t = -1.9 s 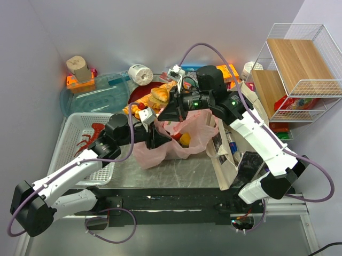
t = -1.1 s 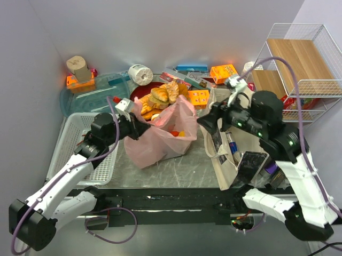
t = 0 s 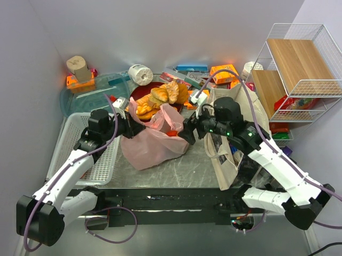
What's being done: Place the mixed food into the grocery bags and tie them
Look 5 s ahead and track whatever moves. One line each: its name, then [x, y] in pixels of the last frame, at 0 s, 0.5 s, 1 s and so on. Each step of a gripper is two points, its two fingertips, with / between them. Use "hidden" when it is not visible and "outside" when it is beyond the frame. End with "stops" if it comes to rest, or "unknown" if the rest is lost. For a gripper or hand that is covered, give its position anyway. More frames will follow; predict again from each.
pink plastic grocery bag: [154, 139] [154, 138] [160, 137] [159, 137] [159, 135] [157, 130] stops
robot's left gripper: [145, 126]/[145, 126] [144, 126]/[144, 126] [141, 124]/[141, 124] [142, 124]/[142, 124] [143, 125]/[143, 125] [144, 113]/[144, 113] [145, 114]/[145, 114] stops
robot's right gripper: [178, 134]/[188, 121] [179, 120]/[179, 120] [188, 108]/[188, 108] [181, 122]/[197, 108] [179, 102]/[193, 87] [190, 110]/[195, 90] [183, 107]/[185, 90] [166, 105]/[167, 84] [161, 108]/[159, 91] [156, 112]/[154, 96] [154, 108]/[154, 101]

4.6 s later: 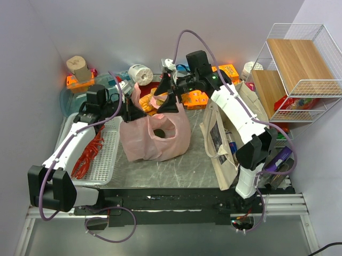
pink plastic grocery bag: [155, 131] [155, 131] [151, 130] [151, 136] [153, 143] stops
robot's left gripper: [146, 114]/[146, 114] [146, 114]/[146, 114] [134, 109]/[134, 109] [141, 114]/[141, 114] [155, 128]/[155, 128] [156, 131]/[158, 135] [152, 129]/[156, 140] [155, 130]/[156, 135] [156, 131]/[156, 131] stops
robot's right gripper: [156, 112]/[154, 96] [154, 105]/[154, 105] [177, 99]/[177, 99] [170, 108]/[170, 108] [155, 114]/[155, 114] [150, 112]/[150, 112] [150, 112]/[150, 112] [148, 113]/[148, 113] [147, 122]/[152, 110] [152, 106]/[162, 96] [149, 103]/[150, 102]

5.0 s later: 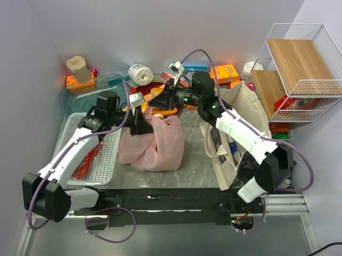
pink plastic grocery bag: [153, 144] [153, 145] [151, 149] [150, 151] [150, 152] [149, 153] [149, 153] [149, 154] [150, 155] stops
robot's left gripper: [156, 131]/[156, 131] [157, 131]/[157, 131] [158, 133]/[158, 133] [155, 132]/[155, 132] [154, 134]/[154, 134] [151, 132]/[152, 136] [151, 134]/[153, 142] [157, 136]/[159, 141] [160, 143]/[160, 143] stops
robot's right gripper: [149, 103]/[150, 102] [152, 111]/[152, 111] [143, 132]/[143, 132] [140, 135]/[140, 135] [150, 140]/[150, 140] [155, 146]/[155, 146] [156, 148]/[156, 148] [155, 150]/[155, 150] [155, 153]/[157, 148] [165, 147]/[174, 128] [160, 156]/[167, 139]

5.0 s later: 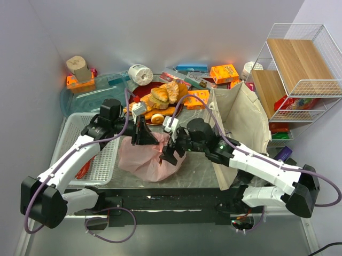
pink plastic grocery bag: [151, 157] [154, 157] [156, 156] [158, 158] [160, 161] stops
robot's left gripper: [159, 143]/[159, 143] [159, 142]/[159, 142] [161, 141]/[161, 141] [161, 135]/[161, 135] [165, 135]/[165, 135] [160, 138]/[160, 138] stops
robot's right gripper: [159, 157]/[166, 139] [166, 143]/[168, 140] [172, 139]/[172, 139] [170, 143]/[170, 143] [169, 145]/[169, 145] [173, 129]/[180, 122] [166, 141]/[169, 137] [164, 148]/[165, 145] [161, 145]/[161, 143] [161, 152]/[161, 148] [160, 151]/[161, 146]

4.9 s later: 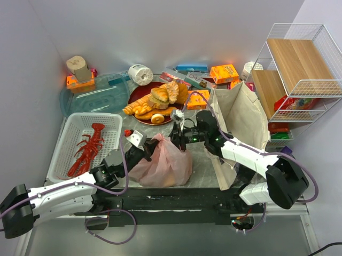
pink plastic grocery bag: [161, 163] [161, 163] [162, 163] [160, 163] [160, 162] [160, 162] [160, 161] [160, 161] [162, 158] [169, 147] [167, 148]
robot's left gripper: [159, 138]/[159, 138] [159, 138]/[159, 138] [161, 138]/[161, 138] [149, 135]/[161, 144] [143, 138]/[152, 145] [148, 143]/[154, 146] [159, 142]/[160, 143] [151, 139]/[151, 139] [146, 141]/[146, 141] [136, 139]/[136, 139] [141, 144]/[141, 144]
robot's right gripper: [160, 151]/[161, 146] [158, 150]/[159, 144] [156, 149]/[157, 146] [163, 145]/[163, 145] [165, 146]/[165, 146] [165, 147]/[165, 147] [165, 147]/[165, 147] [178, 141]/[178, 141] [194, 135]/[194, 135] [202, 130]/[202, 130] [185, 137]/[193, 130]

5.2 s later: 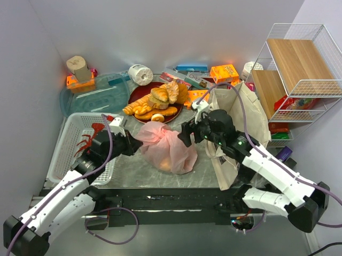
pink plastic grocery bag: [167, 148] [167, 149] [167, 149] [167, 149] [168, 146] [167, 141] [167, 135] [164, 133] [162, 132] [166, 134] [173, 138]
robot's left gripper: [142, 142]/[142, 142] [141, 144]/[141, 144] [141, 144]/[141, 144] [141, 144]/[141, 144] [139, 142]/[139, 142] [131, 128]/[131, 128] [123, 140]/[123, 140] [119, 141]/[119, 141] [117, 142]/[117, 142] [122, 141]/[122, 141] [119, 142]/[133, 140]
robot's right gripper: [178, 135]/[191, 126] [188, 132]/[198, 125] [188, 138]/[196, 129] [184, 137]/[190, 127] [187, 122]/[187, 122] [198, 102]/[198, 102] [198, 111]/[198, 111] [198, 112]/[198, 112] [198, 113]/[198, 113] [203, 115]/[203, 115] [202, 120]/[215, 114]

